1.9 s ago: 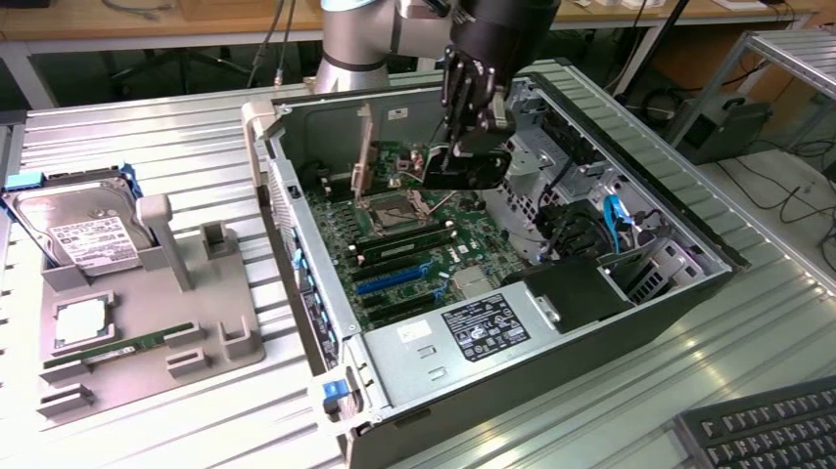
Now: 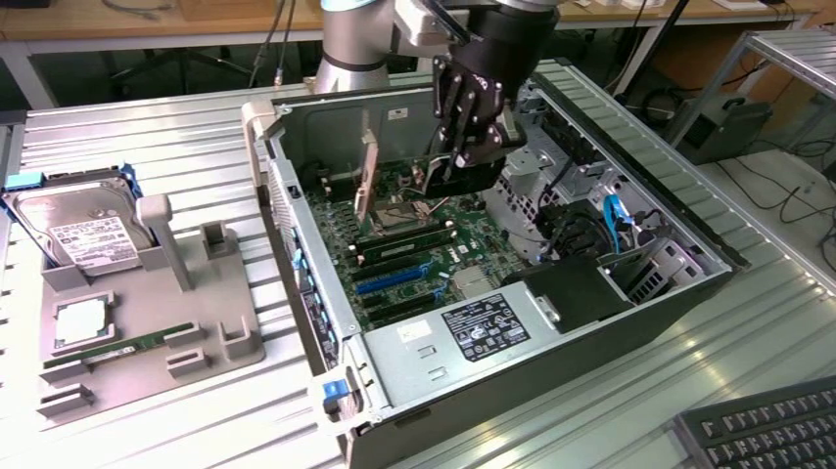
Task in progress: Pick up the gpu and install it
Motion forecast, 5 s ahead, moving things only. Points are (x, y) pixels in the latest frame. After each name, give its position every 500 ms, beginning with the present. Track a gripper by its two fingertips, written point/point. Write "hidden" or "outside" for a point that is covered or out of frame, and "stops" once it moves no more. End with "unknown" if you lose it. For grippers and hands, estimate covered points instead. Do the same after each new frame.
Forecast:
graphics card with black heatsink: (431, 179) (425, 190) (418, 197) (411, 204) (405, 211) (403, 218) (401, 224) (400, 229) (398, 234) (397, 239) (396, 245)
gripper: (470, 167)/(466, 160) (465, 179)/(461, 172) (458, 185)/(455, 178) (450, 192)/(446, 186) (443, 201)/(439, 194) (439, 209)/(435, 203) (435, 218)/(431, 212) (432, 224)/(428, 218) (429, 230)/(425, 223) (426, 236)/(422, 229) (424, 242)/(420, 235)

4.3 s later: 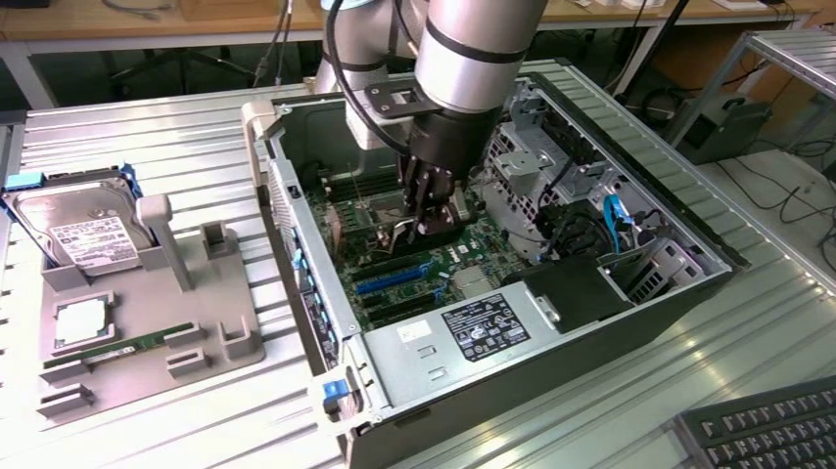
graphics card with black heatsink: (397, 237) (396, 243) (396, 249) (395, 255) (394, 260) stops
gripper: (427, 233)/(423, 227) (425, 239)/(421, 233) (422, 246)/(419, 239) (420, 252)/(417, 245) (418, 257)/(415, 251) stops

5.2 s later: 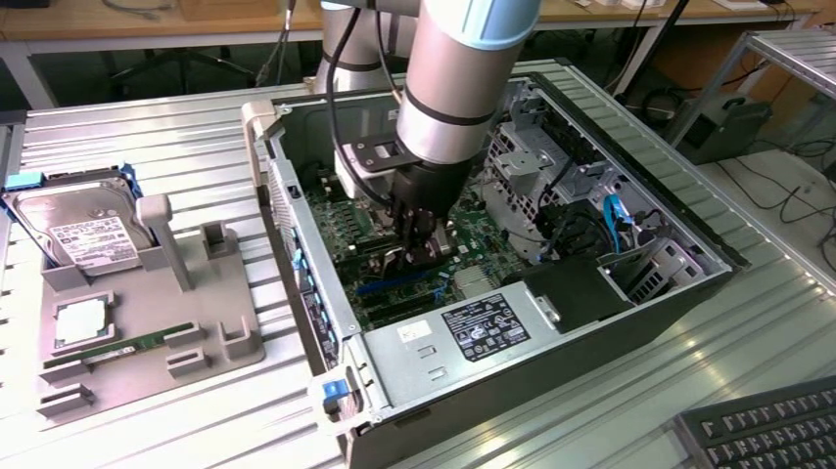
gripper: (415, 262)/(413, 255) (415, 262)/(413, 255) (415, 262)/(413, 255) (417, 260)/(415, 254) (423, 257)/(421, 250) (419, 263)/(416, 255) (416, 265)/(412, 256) (414, 260)/(411, 253) (412, 256)/(409, 249) (411, 251)/(408, 245) (409, 246)/(406, 241)

